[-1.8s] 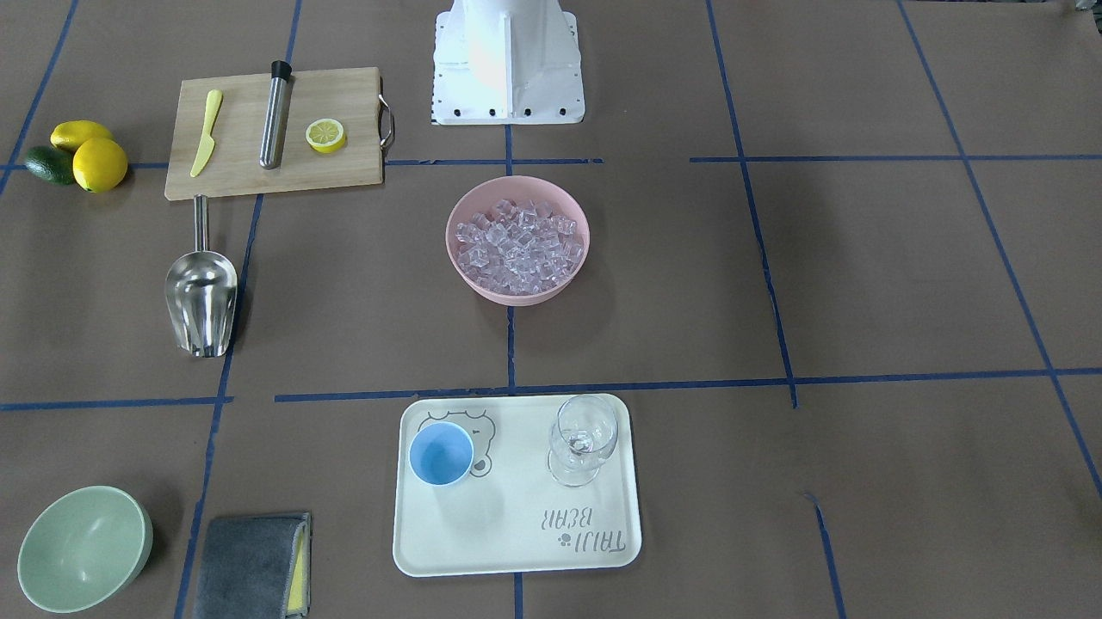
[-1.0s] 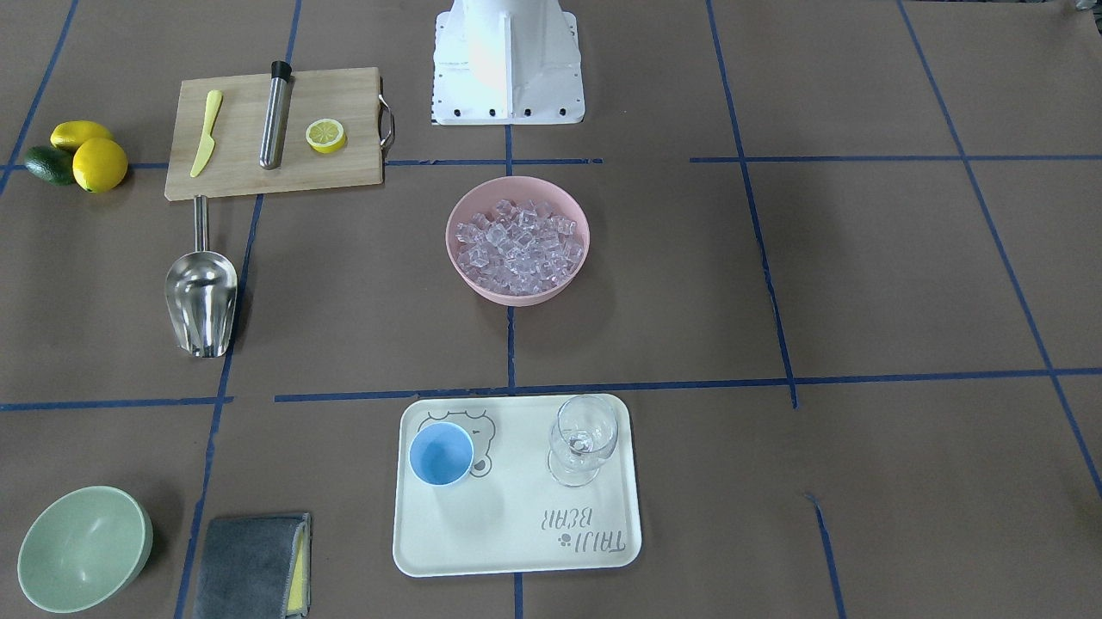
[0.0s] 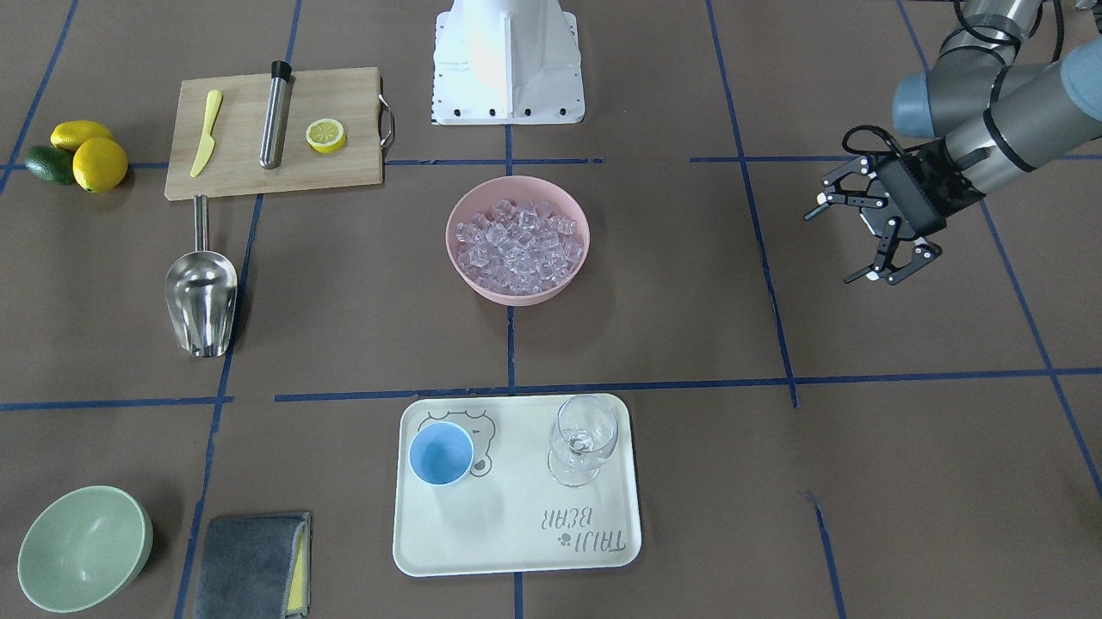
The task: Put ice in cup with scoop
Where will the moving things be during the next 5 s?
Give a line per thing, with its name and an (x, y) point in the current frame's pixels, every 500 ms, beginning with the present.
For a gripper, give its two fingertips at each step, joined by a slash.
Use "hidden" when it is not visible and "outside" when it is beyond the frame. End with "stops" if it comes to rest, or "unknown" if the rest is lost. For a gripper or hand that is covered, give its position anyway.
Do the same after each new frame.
metal scoop: (201, 292) (201, 292) (201, 292) (201, 292) (201, 292) (201, 292) (201, 292) (204, 289) (247, 264) (302, 234) (378, 205)
robot's left gripper: (847, 277)/(809, 221) (730, 279)/(707, 224) (662, 275)/(644, 225) (627, 269)/(613, 219) (620, 270)/(606, 221) stops
robot's right gripper: outside (19, 220)/outside (95, 202)/(33, 217) (172, 184)/(109, 192) (215, 192)/(153, 195) (239, 224)/(177, 226) (241, 231)/(187, 234) (223, 236)/(210, 237) (237, 210)/(222, 213) (293, 186)/(280, 193) (370, 156)/(357, 163)

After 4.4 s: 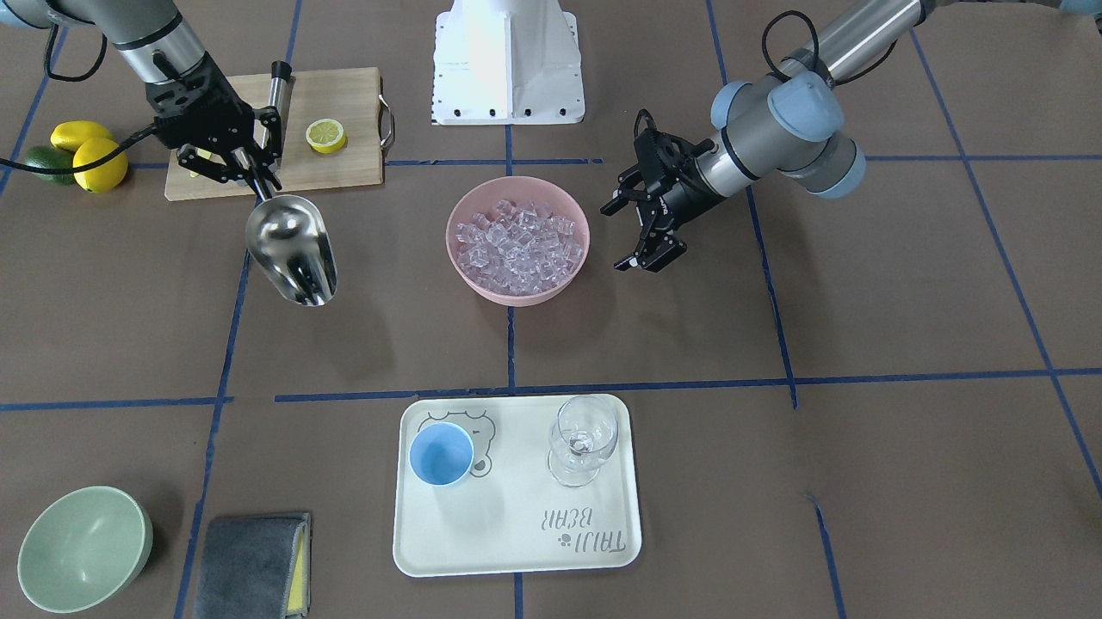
metal scoop: (288, 239) (363, 210) (435, 183) (445, 175) (454, 180) (464, 191) (474, 201) (483, 207) (488, 211) stops
robot's right gripper: (279, 189)/(266, 196) (356, 164)/(343, 171) (396, 130)/(383, 138) (394, 118)/(384, 126) (390, 124)/(381, 133) (408, 138)/(399, 148) (418, 154)/(410, 164) (420, 170)/(412, 180) (428, 177)/(420, 187) (427, 179)/(419, 189) (436, 182)/(428, 192)

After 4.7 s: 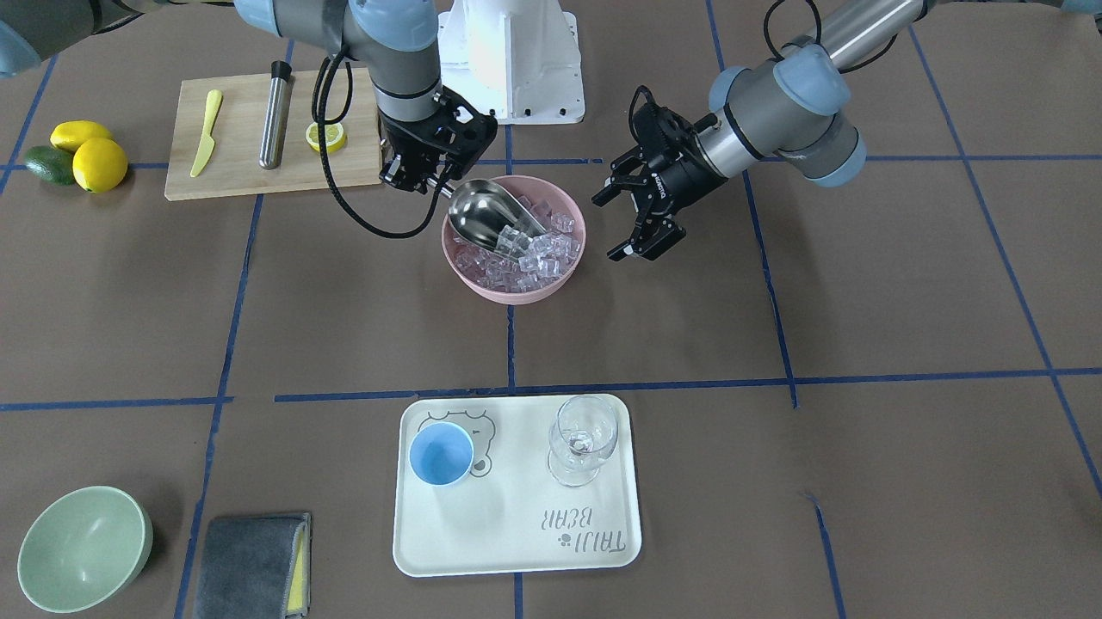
metal scoop: (489, 213) (494, 216) (500, 218) (500, 214) (500, 209) (478, 233) (442, 279) (405, 324) (402, 343) (406, 356) (410, 367)
scoopful of clear ice cubes: (529, 246) (533, 247) (538, 249) (533, 242) (526, 234) (500, 259) (460, 306) (420, 353) (415, 372) (417, 384) (426, 406)
robot's left gripper: (611, 259)/(595, 208) (610, 256)/(594, 205) (612, 256)/(596, 205) (616, 257)/(599, 205) (619, 258)/(601, 206) (629, 263)/(611, 211) (648, 272)/(628, 219) stops
robot's right gripper: (430, 181)/(422, 190) (440, 185)/(432, 195) (450, 191)/(442, 201) (450, 194)/(442, 204) (452, 188)/(443, 198) (444, 184)/(434, 194) (408, 216)/(395, 225) (378, 258)/(363, 265) (380, 296)/(364, 301) (385, 282)/(369, 287) (386, 286)/(370, 292)

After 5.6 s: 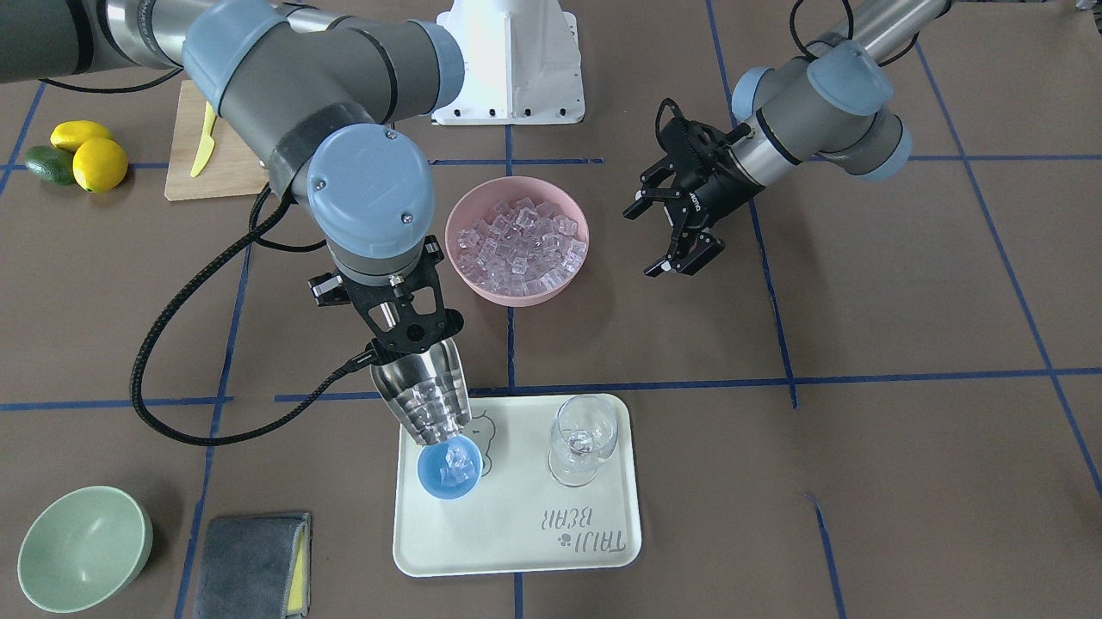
metal scoop: (418, 377) (409, 377) (364, 359) (315, 339) (260, 323) (205, 307) (164, 293) (172, 288) stops
robot's left gripper: (649, 274)/(628, 222) (649, 274)/(628, 221) (649, 274)/(628, 222) (647, 274)/(626, 221) (682, 292)/(656, 238) (758, 320)/(720, 265) (805, 335)/(759, 282) (841, 339)/(790, 287) (952, 329)/(890, 288) (1064, 301)/(992, 278) outside
robot's right gripper: (388, 285)/(371, 291) (370, 283)/(354, 290) (361, 274)/(345, 282) (302, 258)/(285, 263) (234, 271)/(218, 273) (184, 254)/(169, 255) (195, 235)/(182, 235) (202, 234)/(188, 234) (213, 227)/(164, 230) (119, 243)/(56, 240) outside

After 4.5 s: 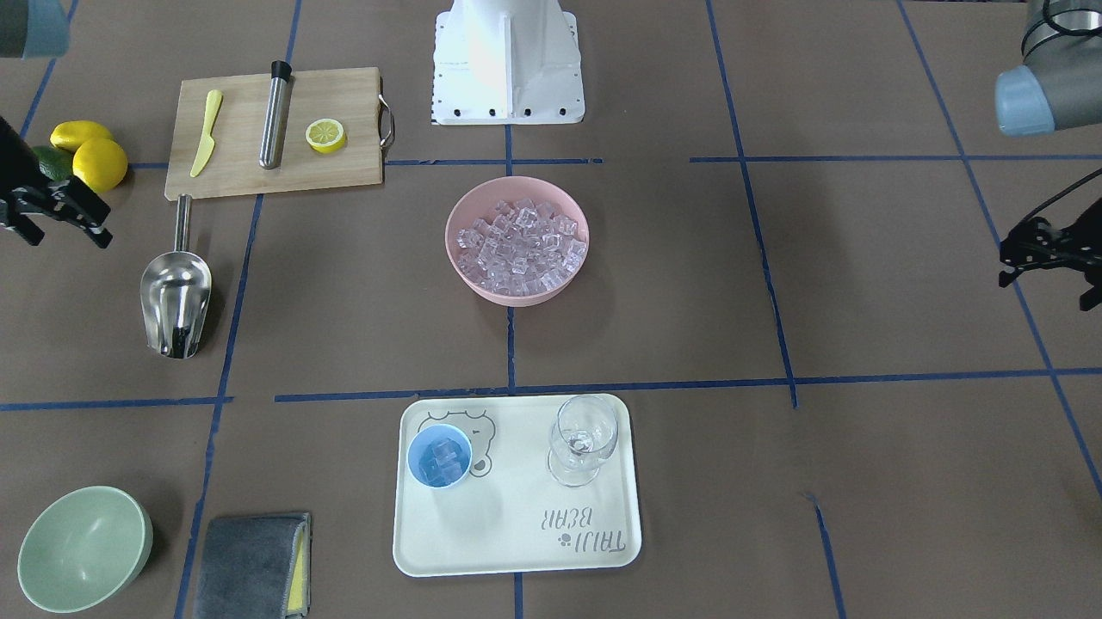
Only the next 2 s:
robot's left gripper: (1076, 297)/(1004, 277) outside outside/(1100, 223) outside outside
robot's right gripper: (106, 244)/(42, 242) outside outside outside outside

